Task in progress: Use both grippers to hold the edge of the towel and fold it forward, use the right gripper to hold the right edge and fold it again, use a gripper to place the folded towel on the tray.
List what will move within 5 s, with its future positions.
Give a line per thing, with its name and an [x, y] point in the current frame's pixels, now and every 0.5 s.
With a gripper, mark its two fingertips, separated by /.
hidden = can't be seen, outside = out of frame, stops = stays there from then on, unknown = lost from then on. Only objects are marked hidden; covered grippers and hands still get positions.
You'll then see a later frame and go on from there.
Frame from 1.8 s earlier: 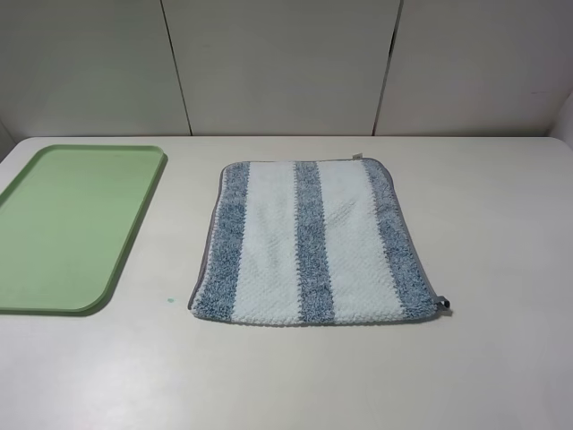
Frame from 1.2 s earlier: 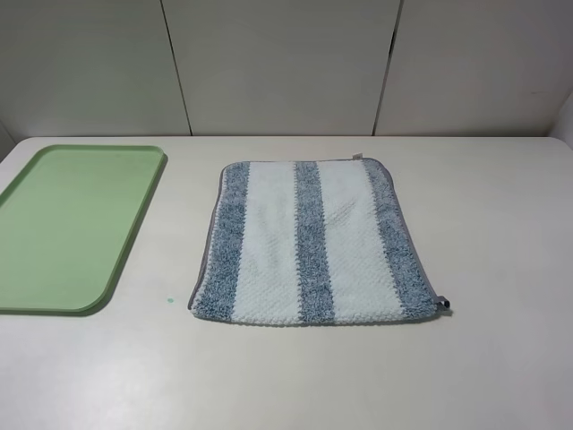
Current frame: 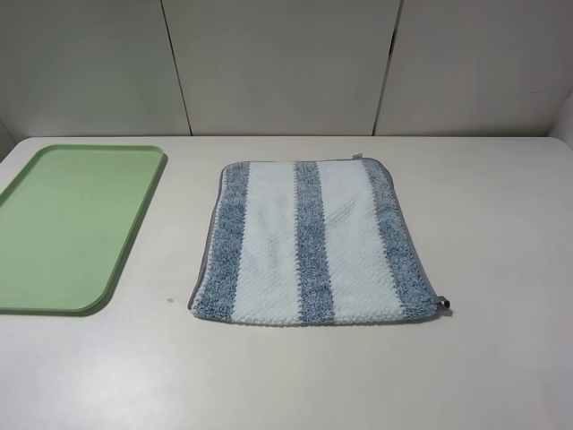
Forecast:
left gripper: outside outside [64, 337]/[61, 245] [97, 339]/[99, 249] [132, 341]/[137, 256] [169, 336]/[174, 257] [178, 338]/[184, 259] [189, 328]/[192, 253] [207, 327]/[209, 258] [214, 349]/[221, 279] [220, 363]/[229, 294]
right gripper: outside outside [444, 288]/[466, 208] [432, 307]/[442, 225] [422, 322]/[423, 244] [412, 337]/[405, 262] [411, 348]/[402, 276] [407, 352]/[399, 281] [406, 352]/[398, 281] [399, 353]/[393, 282] [395, 353]/[390, 282]

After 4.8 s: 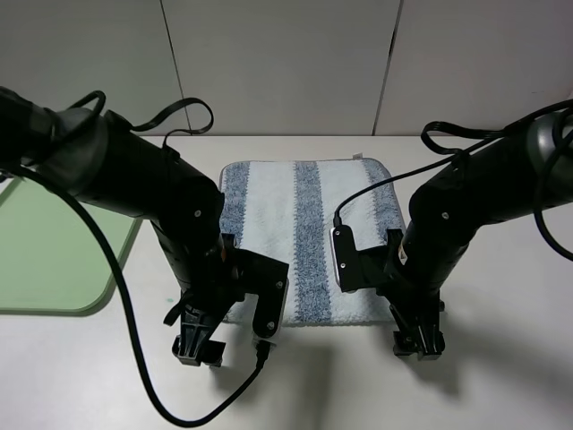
blue and white striped towel: [311, 245] [310, 246] [308, 251] [308, 253] [305, 254] [298, 255] [297, 266] [302, 286] [306, 305] [309, 302] [307, 293]
left gripper: [218, 363]/[227, 291] [225, 349]/[231, 301] [231, 326]/[234, 310] [233, 321]/[235, 312] [227, 322]/[228, 312] [213, 321]/[214, 311] [201, 332]/[203, 321] [193, 359]/[196, 345] [185, 385]/[189, 369] [188, 367]/[192, 352] [193, 314]/[196, 301]
right gripper: [396, 353]/[390, 282] [395, 353]/[390, 282] [384, 323]/[382, 299] [380, 313]/[379, 304] [382, 309]/[381, 300] [392, 305]/[391, 295] [407, 312]/[407, 300] [426, 330]/[426, 317] [445, 348]/[445, 333] [444, 326]/[446, 312] [429, 287]/[433, 275]

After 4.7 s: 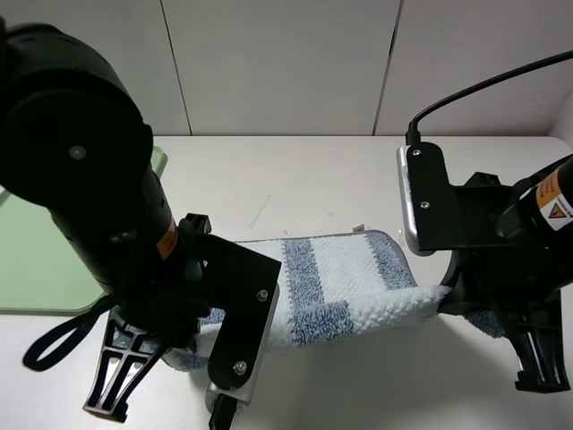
blue and white striped towel: [307, 297] [306, 289] [296, 279] [288, 270] [290, 270] [293, 270] [294, 277] stops
left gripper: [191, 350]/[194, 337] [194, 287]/[197, 275] [189, 262]/[191, 252] [184, 238]/[187, 229] [193, 236]/[196, 227] [203, 234]/[205, 223] [218, 255]/[220, 199] [211, 258]/[213, 195] [150, 227]/[114, 149] outside outside
right gripper: [439, 310]/[442, 297] [421, 270]/[425, 259] [397, 247]/[400, 237] [375, 225]/[376, 215] [372, 222]/[374, 212] [370, 219]/[372, 209] [381, 236]/[379, 182] [379, 234]/[380, 171] [372, 252]/[391, 190] [361, 269]/[402, 208] [355, 275]/[403, 214]

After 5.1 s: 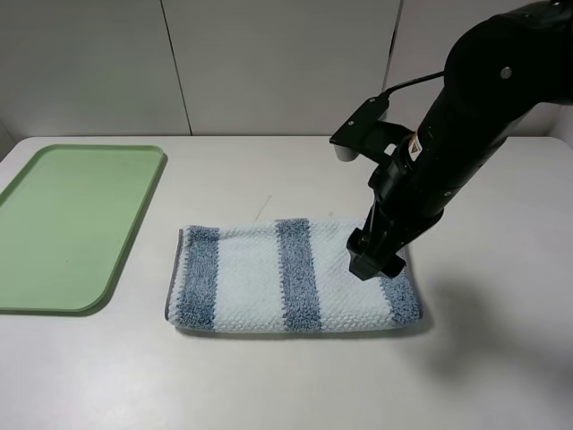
blue and white striped towel: [294, 277] [294, 277] [294, 277] [294, 277] [294, 277] [294, 277] [294, 277] [294, 277] [293, 277] [300, 275] [320, 271]
right gripper: [354, 276]/[403, 215] [352, 275]/[405, 217] [350, 272]/[410, 220] [343, 260]/[412, 226] [338, 250]/[410, 228] [355, 239]/[425, 228] [366, 252]/[432, 243] [374, 272]/[434, 263] [370, 273]/[424, 267] [378, 268]/[388, 266] [396, 260]/[404, 258]

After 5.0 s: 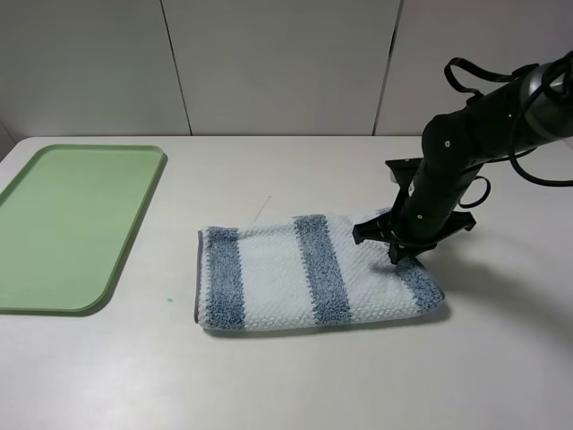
blue and white striped towel: [317, 272] [360, 256] [391, 246] [393, 239] [377, 247] [352, 261] [346, 262] stops
right gripper: [393, 262]/[401, 261] [434, 227]/[442, 224] [460, 205]/[468, 201] [452, 192]/[460, 188] [407, 204]/[415, 200] [353, 230]/[365, 226] [320, 243]/[353, 235] [297, 242]/[350, 228] [285, 232]/[357, 213] [319, 238]/[394, 210] [391, 263]/[467, 222]

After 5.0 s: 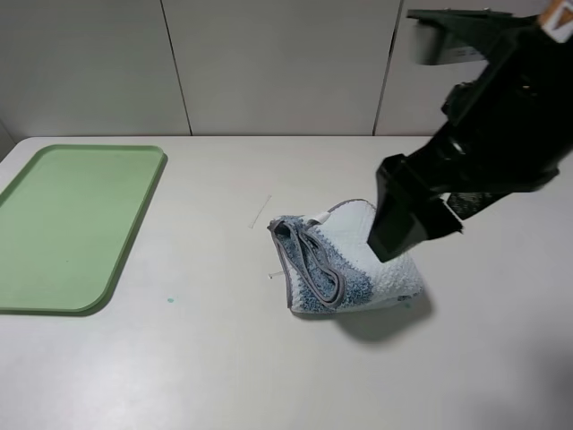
left gripper: outside outside outside outside outside outside outside outside [81, 158]/[0, 161] [190, 176]/[114, 176] [290, 216]/[216, 215]
right gripper: [381, 260]/[459, 219] [517, 305]/[554, 264] outside outside outside outside outside outside outside outside outside

